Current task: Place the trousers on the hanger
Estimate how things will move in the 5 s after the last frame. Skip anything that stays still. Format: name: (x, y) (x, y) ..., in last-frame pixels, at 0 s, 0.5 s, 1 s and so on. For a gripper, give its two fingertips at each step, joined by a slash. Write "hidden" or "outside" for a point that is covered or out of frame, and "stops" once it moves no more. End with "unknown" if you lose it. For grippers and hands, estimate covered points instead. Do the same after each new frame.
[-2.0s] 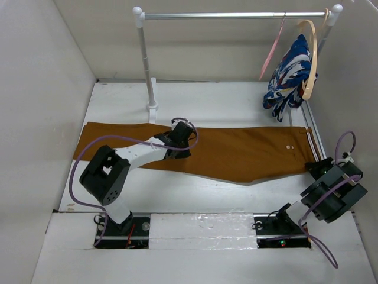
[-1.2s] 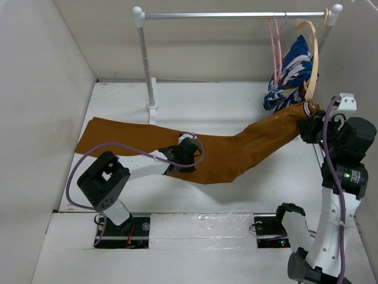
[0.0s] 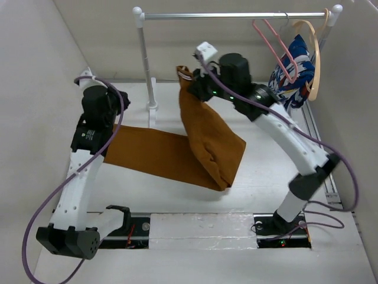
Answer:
brown trousers: (183, 148) (161, 151) (161, 150) (161, 150) (161, 151) (161, 156) (159, 157) stops
robot's left gripper: (125, 94)/(127, 93) (87, 86)/(90, 83) (113, 141)/(123, 132) (111, 141)/(123, 129) (114, 136)/(116, 134) (105, 153)/(107, 151) (96, 160)/(107, 144) (148, 144)/(156, 139) (133, 141)/(140, 134) (164, 135)/(166, 134) (161, 161)/(162, 160)
robot's right gripper: (189, 87)/(190, 87) (119, 133)/(128, 121) (178, 139)/(179, 138) (183, 163)/(187, 154) (201, 157)/(206, 149) (213, 177)/(217, 168) (219, 168)/(220, 167) (198, 169)/(198, 169) (206, 174)/(206, 174) (202, 139)/(202, 139) (204, 141)/(204, 141)

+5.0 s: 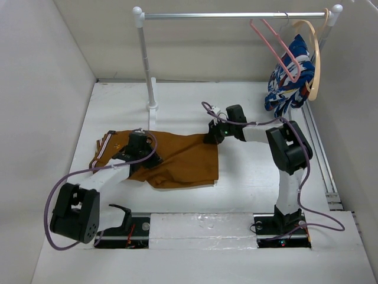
pink hanger: (278, 48) (278, 48) (278, 48) (278, 48) (277, 48) (268, 43) (266, 40) (245, 91) (234, 98) (230, 103) (239, 116)
robot's left gripper: (161, 161)/(162, 160) (179, 134)/(180, 133) (190, 139)/(192, 139) (198, 114)/(200, 114) (213, 132)/(222, 134) (212, 133)/(227, 137) (226, 104)/(244, 107) (243, 93)/(258, 93) (237, 104)/(249, 102) (238, 104)/(246, 103) (232, 133)/(233, 133)
robot's right gripper: (204, 141)/(204, 141) (203, 151)/(203, 151) (214, 177)/(214, 177) (260, 59)/(260, 59) (285, 59)/(302, 49) (285, 61)/(285, 61) (286, 60)/(286, 60) (256, 105)/(256, 105) (253, 109)/(253, 109) (246, 114)/(246, 114) (243, 138)/(257, 126)

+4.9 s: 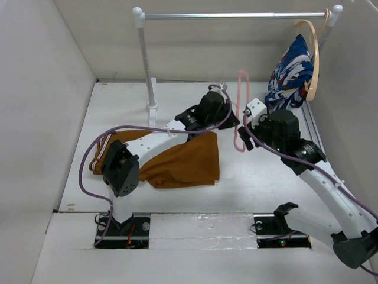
brown trousers: (158, 158) (158, 158) (158, 158) (159, 158) (159, 158) (166, 156) (188, 155) (189, 156) (190, 157) (190, 157) (199, 157)
pink hanger: (241, 111) (229, 149) (222, 153) (217, 154) (215, 153) (214, 152) (204, 150) (199, 152) (197, 153) stops
robot's left gripper: (237, 122)/(239, 121) (225, 151)/(226, 151) (217, 158)/(218, 157) (214, 160)/(216, 159) (212, 161)/(213, 161) (212, 158)/(213, 157) (200, 156)/(201, 156) (196, 158)/(198, 158) (194, 159)/(196, 159) stops
robot's right gripper: (241, 135)/(254, 123) (239, 145)/(239, 145) (219, 154)/(221, 153) (215, 157)/(220, 153) (212, 157)/(214, 155) (221, 148)/(221, 148) (245, 144)/(245, 144) (248, 146)/(248, 146) (240, 169)/(252, 162) (242, 170)/(242, 170) (253, 164)/(253, 164)

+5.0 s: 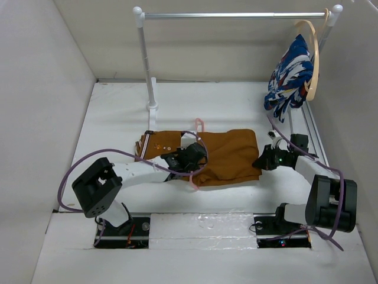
pink hanger: (197, 154) (197, 151) (203, 139) (204, 142) (202, 146) (204, 147) (205, 147) (205, 148) (201, 147) (199, 145) (199, 143)
robot's left gripper: (192, 160)/(194, 160) (196, 156)/(198, 156) (203, 139)/(205, 139) (201, 142)/(202, 142) (193, 141)/(204, 138) (205, 142)/(211, 141) (198, 144)/(210, 143) (206, 144)/(208, 144) (201, 141)/(203, 141) stops
robot's right gripper: (253, 164)/(253, 164) (249, 158)/(259, 154) (206, 155)/(212, 147) (188, 160)/(194, 155) (195, 169)/(196, 169) (203, 173)/(204, 172) (205, 171)/(206, 170) (204, 173)/(212, 167) (195, 165)/(205, 159) (198, 154)/(208, 146) (188, 158)/(195, 154)

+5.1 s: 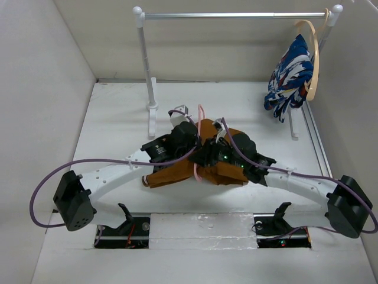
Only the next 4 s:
brown trousers: (198, 154) (190, 135) (203, 105) (216, 77) (226, 61) (237, 65) (232, 73) stops
pink hanger: (198, 143) (194, 122) (204, 90) (215, 58) (227, 39) (235, 39) (236, 46) (238, 49) (239, 49)
robot's left gripper: (199, 138)/(201, 138) (197, 126)/(201, 125) (188, 81)/(203, 79) (173, 86)/(187, 82) (176, 100)/(191, 98) (177, 101)/(191, 98) (181, 108)/(200, 106) (179, 112)/(203, 109) (147, 120)/(168, 112)
robot's right gripper: (188, 157)/(192, 155) (191, 148)/(192, 148) (200, 112)/(201, 111) (206, 75)/(207, 76) (219, 50)/(219, 51) (224, 48)/(224, 49) (230, 51)/(232, 55) (248, 51)/(262, 56) (263, 96)/(286, 92)

